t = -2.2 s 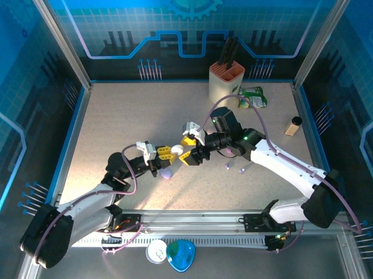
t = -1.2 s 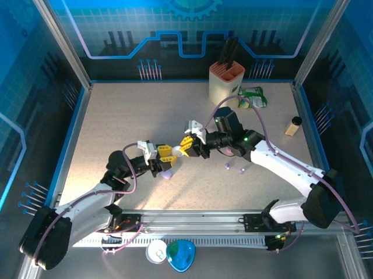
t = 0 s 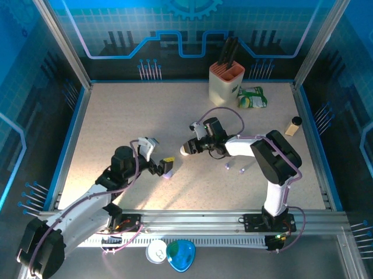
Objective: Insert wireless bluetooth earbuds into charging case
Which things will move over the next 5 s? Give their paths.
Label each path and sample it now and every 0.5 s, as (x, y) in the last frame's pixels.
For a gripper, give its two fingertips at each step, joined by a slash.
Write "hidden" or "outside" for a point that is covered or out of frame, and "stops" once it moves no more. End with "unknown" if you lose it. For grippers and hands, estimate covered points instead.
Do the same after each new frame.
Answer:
lavender charging case: (166, 173) (166, 173) (166, 173) (166, 173) (168, 166) (182, 151) (193, 139) (192, 145) (189, 151) stops
robot's left gripper: (159, 142)/(173, 156) (144, 145)/(162, 145) (141, 141)/(160, 136) (139, 145)/(156, 138) (139, 146)/(155, 139) (140, 138)/(158, 136) (170, 131)/(181, 146) (186, 143)/(188, 160) (189, 146)/(189, 158) stops
robot's right gripper: (184, 145)/(191, 143) (177, 153)/(186, 145) (165, 179)/(174, 165) (164, 176)/(172, 165) (167, 173)/(171, 167) (182, 152)/(187, 147) (198, 142)/(202, 136) (195, 149)/(196, 142) (192, 155)/(192, 148) stops

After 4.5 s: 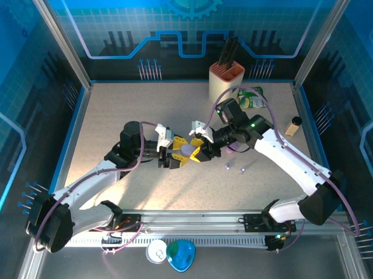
robot's right gripper: (191, 155)/(192, 148) (191, 154)/(191, 147) (191, 154)/(191, 147) (191, 154)/(191, 147) (191, 154)/(191, 147) (191, 154)/(191, 147) (191, 156)/(191, 148) (191, 157)/(192, 148) (191, 158)/(194, 142) (194, 146)/(199, 130) (203, 135)/(213, 122)

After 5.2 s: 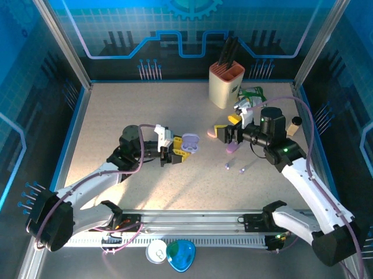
lavender charging case: (190, 144) (189, 142) (185, 141) (182, 139) (179, 138) (177, 138) (181, 140) (184, 141) (186, 142) stops
lavender earbud: (227, 166) (227, 166) (227, 166) hidden hidden hidden hidden hidden (191, 146) stops
robot's left gripper: (189, 144)/(190, 152) (188, 143)/(189, 151) (184, 141)/(186, 149) (175, 139)/(178, 146) (176, 139)/(178, 146) (176, 139)/(178, 146) (178, 141)/(180, 147) (184, 142)/(186, 149) (185, 143)/(187, 150) (186, 146)/(187, 153) (186, 146)/(187, 153)
robot's right gripper: (217, 124)/(230, 117) (224, 148)/(236, 149) (224, 162)/(236, 160) (225, 163)/(232, 161) (227, 164)/(232, 162) (228, 164)/(231, 163) (220, 152)/(223, 151) (206, 146)/(209, 145) (197, 145)/(199, 144) (191, 143)/(192, 141) (190, 144)/(192, 142)

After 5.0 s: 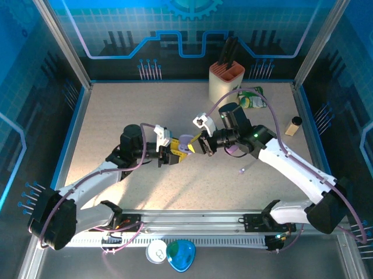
lavender earbud: (242, 171) (242, 171) (242, 171) (242, 171) (242, 171) (241, 170) (238, 170) (235, 168) (235, 168) hidden hidden
robot's left gripper: (186, 146)/(187, 153) (186, 146)/(187, 153) (185, 145)/(186, 151) (185, 143)/(186, 150) (184, 141)/(186, 148) (184, 142)/(186, 148) (184, 142)/(186, 148) (185, 142)/(186, 148) (185, 141)/(186, 148) (183, 141)/(185, 148) (182, 140)/(184, 146)
robot's right gripper: (190, 144)/(192, 142) (190, 146)/(192, 143) (190, 147)/(197, 139) (226, 139)/(238, 138) (237, 162)/(250, 165) (238, 168)/(247, 170) (235, 167)/(243, 170) (232, 162)/(241, 166) (233, 164)/(241, 167) (228, 169)/(237, 170) (231, 167)/(242, 167)

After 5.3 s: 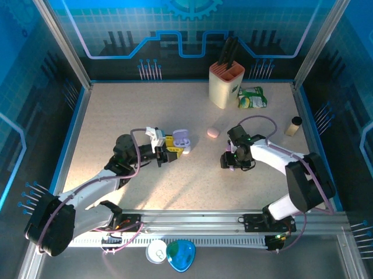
lavender earbud: (231, 168) (230, 169) (230, 169) (230, 169) (231, 169) (231, 169) hidden hidden hidden (182, 144) (181, 143)
robot's right gripper: (226, 164)/(239, 165) (225, 168)/(236, 168) (226, 165)/(238, 165) (227, 165)/(233, 161) (229, 167)/(233, 164) (230, 168)/(233, 165) (229, 165)/(232, 163) (218, 148)/(221, 148) (198, 145)/(200, 144) (186, 140)/(187, 139) (183, 140)/(185, 139)

